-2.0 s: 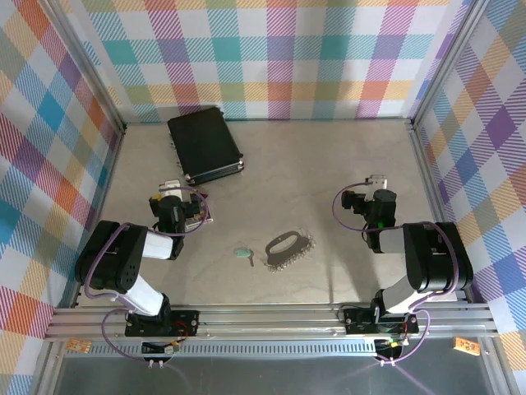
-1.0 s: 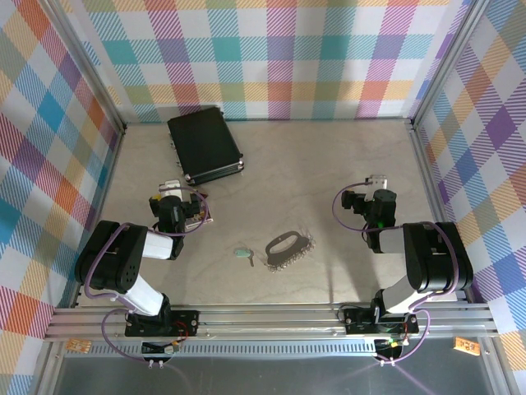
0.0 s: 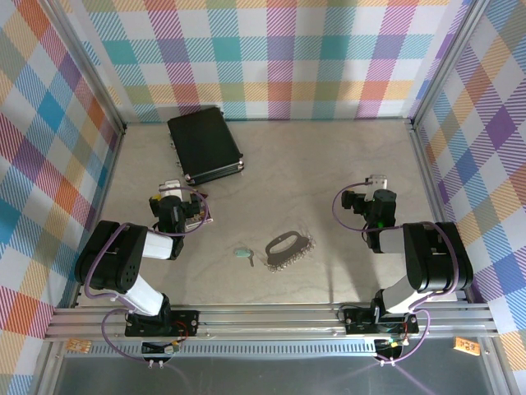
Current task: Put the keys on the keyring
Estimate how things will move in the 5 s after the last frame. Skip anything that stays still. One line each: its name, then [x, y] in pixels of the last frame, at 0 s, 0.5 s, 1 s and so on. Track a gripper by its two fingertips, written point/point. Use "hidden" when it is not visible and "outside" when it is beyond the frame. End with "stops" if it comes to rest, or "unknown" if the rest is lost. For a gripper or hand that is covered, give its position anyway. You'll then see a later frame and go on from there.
robot's left gripper: [161, 196]/[189, 191] [161, 196]/[189, 191] [161, 196]/[189, 191] [158, 187]/[187, 183] [169, 178]/[198, 173] [193, 213]/[222, 213] [233, 244]/[254, 255] [247, 258]/[263, 269] [261, 262]/[270, 270] stops
robot's right gripper: [350, 189]/[377, 190] [350, 189]/[377, 190] [349, 189]/[377, 190] [348, 184]/[376, 184] [337, 176]/[366, 177] [306, 207]/[335, 204] [303, 233]/[330, 231] [302, 248]/[328, 246] [305, 257]/[330, 256] stops

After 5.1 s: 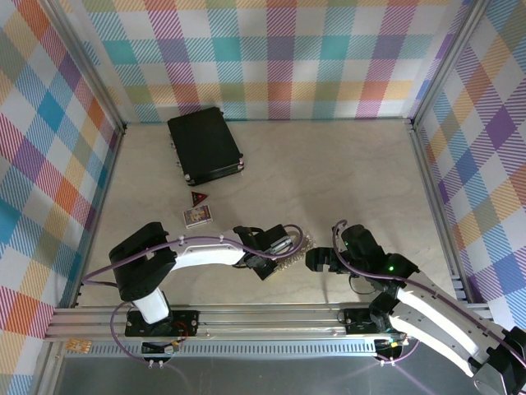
metal plate with keyrings: [289, 249] [290, 249] [291, 249] [292, 249] [290, 249] [290, 249] [289, 248] [289, 247] [280, 245] [268, 243] [286, 233]
robot's left gripper: [264, 261]/[269, 267] [265, 261]/[267, 264] [269, 260]/[269, 261] [271, 261]/[271, 261] [267, 260]/[267, 260] [265, 257]/[267, 259] [262, 257]/[265, 261] [265, 259]/[265, 259] [267, 250]/[267, 250] [269, 231]/[269, 231] [277, 223]/[277, 223]
robot's right gripper: [308, 258]/[332, 258] [308, 257]/[332, 257] [308, 257]/[332, 257] [309, 256]/[333, 256] [310, 256]/[334, 256] [311, 257]/[335, 257] [311, 257]/[336, 257] [313, 257]/[338, 257] [311, 253]/[335, 250] [302, 250]/[316, 239] [304, 250]/[310, 237]

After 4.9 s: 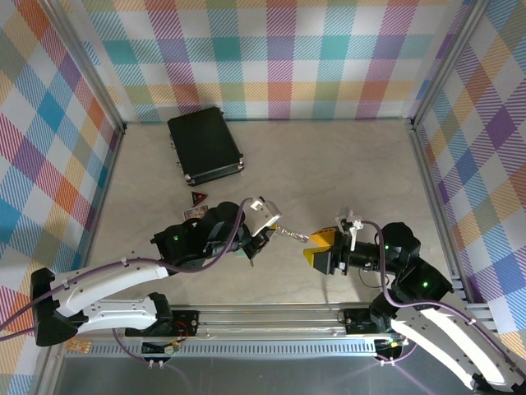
metal plate with keyrings: [286, 234] [286, 232] [272, 239] [268, 243] [280, 248] [288, 253] [281, 249] [279, 244] [279, 240] [280, 235] [284, 249]
robot's left gripper: [274, 224]/[274, 225] [281, 221]/[281, 222] [284, 222]/[284, 222] [287, 220]/[287, 220] [285, 222]/[285, 222] [285, 227]/[285, 227] [286, 225]/[286, 226] [289, 220]/[289, 220] [289, 217]/[289, 218] stops
robot's right gripper: [304, 251]/[310, 238] [301, 248]/[307, 231] [281, 254]/[286, 239] [275, 254]/[279, 241] [291, 252]/[296, 236] [295, 255]/[304, 230] [287, 252]/[296, 233] [283, 243]/[288, 231] [286, 234]/[287, 232] [285, 234]/[286, 233] [285, 245]/[292, 231]

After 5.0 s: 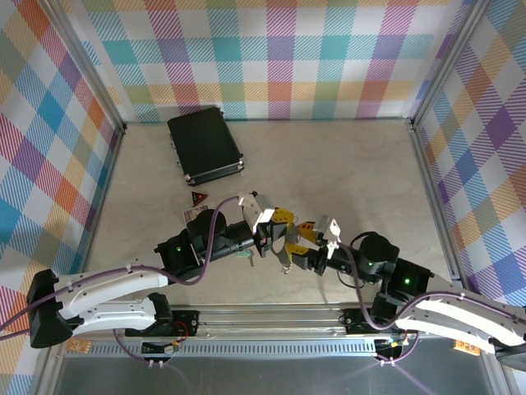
metal plate with keyrings: [284, 249] [286, 244] [294, 244] [293, 248] [291, 252] [289, 256] [289, 257] [292, 258] [289, 258] [284, 259] [284, 262]
robot's left gripper: [293, 216]/[293, 216] [291, 221]/[291, 222] [292, 228]/[292, 228] [292, 233]/[292, 233] [292, 234]/[292, 235] [292, 235]/[292, 236] [292, 239]/[292, 239] [291, 239]/[291, 240] [284, 240]/[284, 241] stops
robot's right gripper: [286, 245]/[293, 231] [311, 246]/[317, 231] [304, 248]/[307, 238] [306, 247]/[308, 239] [300, 247]/[303, 234] [294, 247]/[297, 236] [297, 254]/[300, 237] [293, 251]/[299, 228] [287, 247]/[288, 232] [288, 255]/[287, 247] [289, 248]/[289, 247]

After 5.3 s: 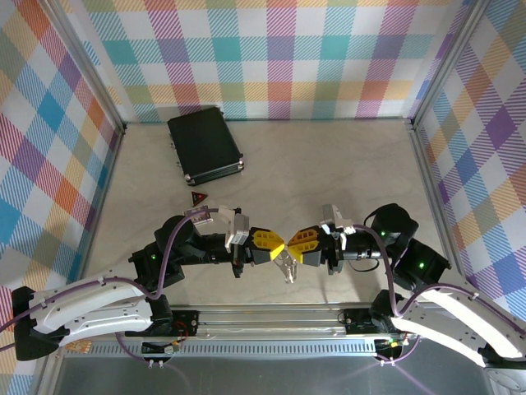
metal plate with keyrings: [285, 263] [280, 250] [280, 250] [279, 249] [278, 258] [279, 263] [279, 258] [277, 259] stops
robot's left gripper: [284, 244]/[284, 244] [284, 244]/[284, 244] [270, 233]/[274, 244] [258, 231]/[261, 239] [270, 239]/[272, 248] [272, 241]/[274, 249] [274, 243]/[275, 249] [272, 246]/[273, 254] [272, 256]/[273, 264] [271, 242]/[273, 249] [274, 245]/[275, 248]
robot's right gripper: [289, 249]/[289, 246] [286, 247]/[286, 246] [285, 228]/[285, 228] [281, 234]/[281, 234] [279, 244]/[279, 243] stops

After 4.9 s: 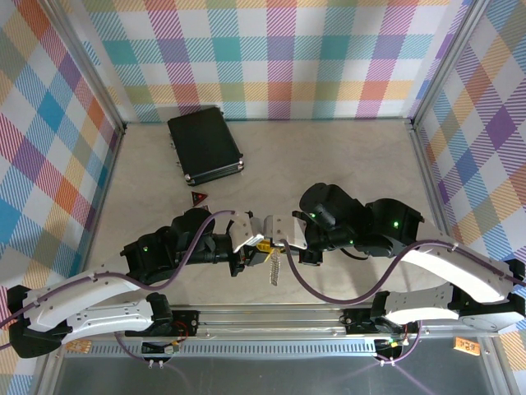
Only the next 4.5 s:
robot's right gripper: [278, 245]/[278, 244] [278, 245]/[278, 245] [278, 247]/[278, 246] [278, 247]/[278, 246] [277, 247]/[277, 247] [276, 255]/[277, 236] [282, 257]/[283, 244] [274, 255]/[274, 244] [270, 250]/[270, 248] [273, 245]/[273, 245]

